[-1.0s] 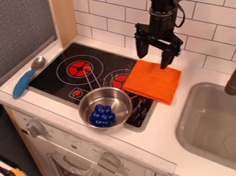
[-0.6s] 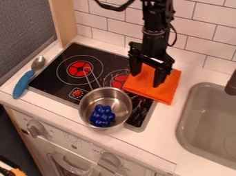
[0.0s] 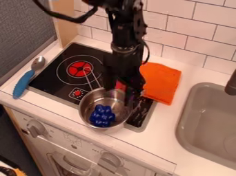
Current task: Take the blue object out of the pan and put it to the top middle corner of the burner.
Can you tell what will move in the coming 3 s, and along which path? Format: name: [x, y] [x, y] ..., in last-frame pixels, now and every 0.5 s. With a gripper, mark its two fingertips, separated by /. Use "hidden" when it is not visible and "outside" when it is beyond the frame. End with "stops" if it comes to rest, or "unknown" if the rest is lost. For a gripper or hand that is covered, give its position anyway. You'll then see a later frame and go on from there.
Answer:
blue toy berry cluster: [102, 116] [109, 114] [111, 115] [111, 114] [111, 100] [112, 82] [113, 64]
silver pan with wire handle: [105, 108] [112, 108] [114, 107] stops
black robot gripper: [108, 90]/[128, 105] [105, 103]/[125, 117] [105, 101]/[124, 116] [103, 109]/[122, 120] [103, 96]/[122, 105] [104, 79]/[123, 86] [105, 61]/[124, 67]

